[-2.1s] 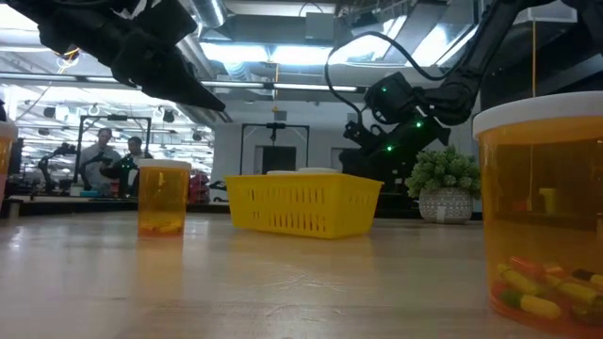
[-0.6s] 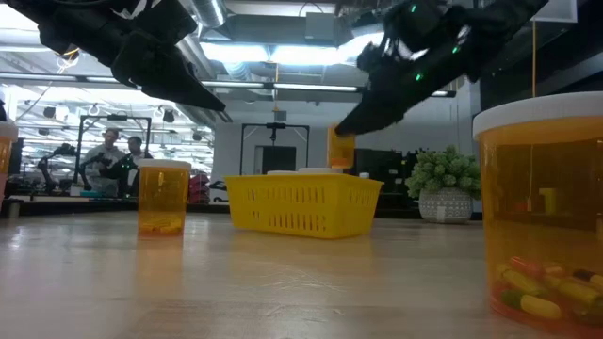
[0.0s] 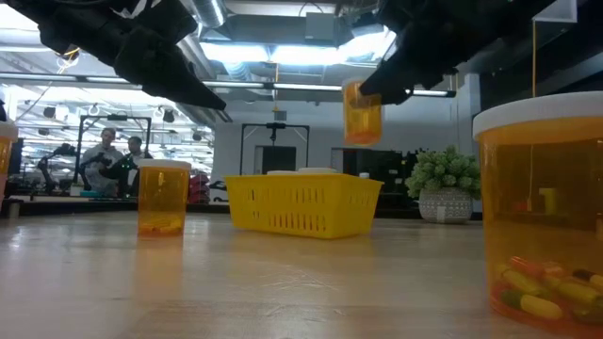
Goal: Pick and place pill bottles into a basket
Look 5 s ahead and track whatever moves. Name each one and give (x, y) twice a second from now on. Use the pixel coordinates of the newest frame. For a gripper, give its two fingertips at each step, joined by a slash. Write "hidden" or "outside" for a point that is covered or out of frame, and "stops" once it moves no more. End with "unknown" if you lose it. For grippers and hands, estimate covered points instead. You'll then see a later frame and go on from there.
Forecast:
amber pill bottle with white cap: (363, 112) (358, 126) (351, 151) (350, 165) (353, 170) (356, 175) (358, 182) (359, 190) (361, 198) stops
robot's right gripper: (357, 90)/(349, 102) (350, 109)/(343, 117) (343, 127)/(338, 132) (343, 147)/(339, 148) (347, 154)/(343, 155) (351, 160)/(347, 160) (355, 164)/(349, 164) (358, 167)/(351, 165) (358, 120)/(351, 124) (356, 102)/(352, 106) (350, 95)/(349, 96)

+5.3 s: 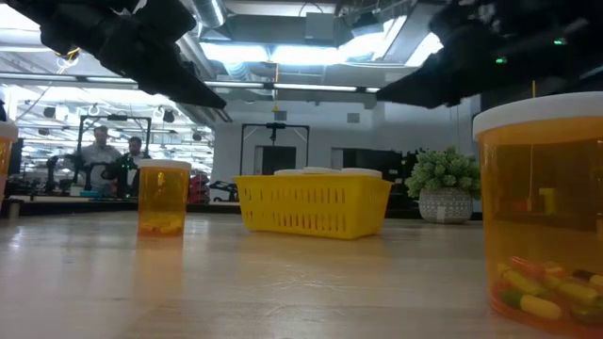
amber pill bottle with white cap: (163, 198) (163, 198) (163, 198) (163, 198) (163, 198) (163, 198) (164, 197) (164, 196) (169, 168) (186, 89) (204, 85)
robot's left gripper: (222, 104)/(215, 99) (224, 105)/(214, 97) (189, 125)/(165, 115) (150, 145)/(118, 131) (159, 174)/(128, 168) (172, 184)/(142, 179) (187, 183)/(163, 181) (180, 184)/(158, 181) (184, 161)/(161, 154) (198, 81)/(177, 66) (212, 72)/(197, 57)
robot's right gripper: (374, 93)/(373, 93) (399, 97)/(398, 98) (402, 105)/(401, 106) (404, 103)/(404, 105) (405, 102)/(404, 104) (406, 104)/(405, 106) (406, 108)/(406, 110) stops

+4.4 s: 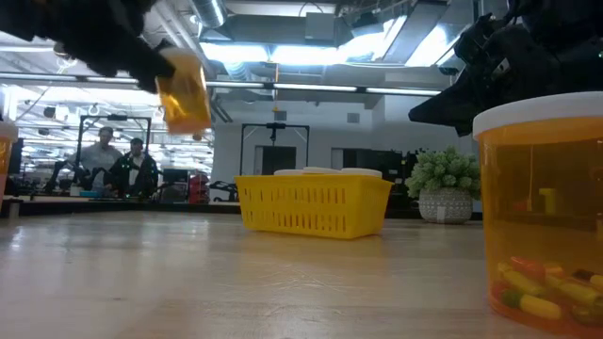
amber pill bottle with white cap: (183, 91) (197, 81) (231, 102) (265, 122) (267, 145) (267, 158) (267, 162) (271, 186) (272, 192) (274, 195) (276, 199)
robot's left gripper: (195, 88)/(171, 73) (205, 75)/(187, 60) (246, 92)/(238, 79) (267, 115)/(260, 105) (269, 132)/(265, 124) (268, 147)/(264, 142) (268, 151)/(265, 144) (275, 170)/(273, 167) (275, 177)/(273, 176) (278, 162)/(276, 159) (273, 137)/(265, 133)

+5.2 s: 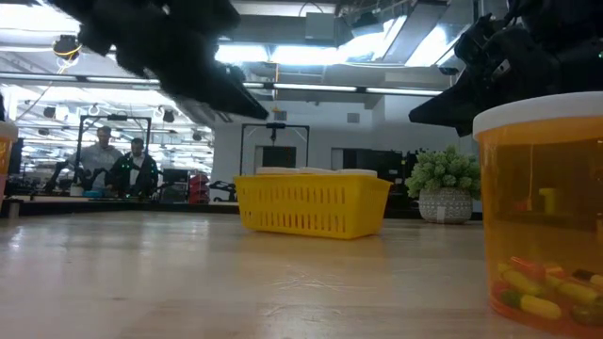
amber pill bottle with white cap: (562, 214) (562, 214) (562, 214) (562, 214) (562, 214) (562, 214) (562, 214) (545, 213) (532, 212) stops
robot's left gripper: (263, 114)/(248, 106) (221, 73)/(205, 64) (191, 63)/(190, 63) (173, 45)/(173, 45) (144, 24)/(143, 24) stops
robot's right gripper: (407, 112)/(407, 114) (406, 97)/(405, 99) (442, 54)/(442, 54) (511, 26)/(511, 26) outside outside outside/(600, 70) (585, 168)/(517, 185) (549, 140)/(494, 175) (503, 142)/(460, 175) (506, 146)/(461, 177)

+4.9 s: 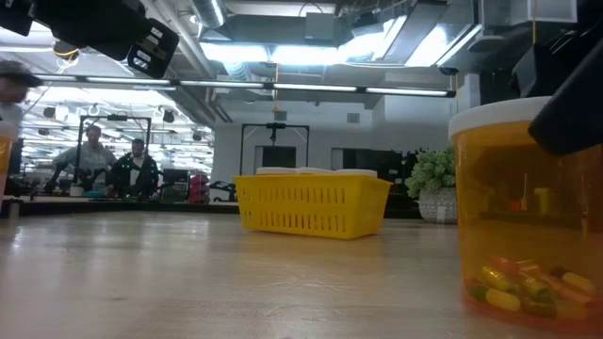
amber pill bottle with white cap: (531, 213) (526, 212) (508, 196) (446, 129) (385, 61) (352, 56) (338, 94) (324, 132) (315, 154) (311, 168) (310, 179)
robot's left gripper: (144, 28)/(143, 27) (144, 28)/(144, 27) (144, 28)/(144, 27) (144, 28)/(143, 27) (138, 38)/(137, 37) (130, 53)/(129, 52) (132, 54)/(131, 53) (135, 60)/(134, 59) (134, 62)/(133, 62) (134, 65)/(132, 64) (134, 67)/(132, 67)
robot's right gripper: (506, 146)/(461, 177) (500, 151)/(466, 175) (499, 139)/(460, 166) outside/(437, 52) outside/(355, 19) (351, 38)/(351, 59) (324, 84)/(332, 98) (313, 113)/(321, 122) (308, 139)/(316, 145) (301, 147)/(311, 152) (295, 157)/(305, 161)

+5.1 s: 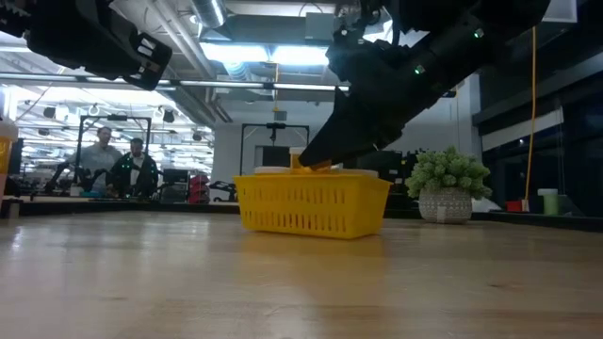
amber pill bottle with white cap: (310, 181) (311, 183) (311, 184) (311, 187) (311, 192) (311, 197) stops
robot's left gripper: (134, 67)/(132, 67) (134, 67)/(132, 67) (134, 67)/(132, 66) (134, 67)/(132, 66) (135, 68)/(131, 66) (135, 68)/(131, 66) (142, 71)/(133, 67) (148, 87)/(112, 75) (156, 88)/(101, 71) (101, 88)/(7, 64) (31, 151)/outside
robot's right gripper: (299, 162)/(308, 165) (300, 164)/(309, 166) (301, 165)/(309, 167) (300, 164)/(308, 166) (300, 164)/(309, 167) (296, 160)/(306, 162) (312, 75)/(320, 89) (353, 74)/(353, 74) (356, 58)/(356, 58) stops

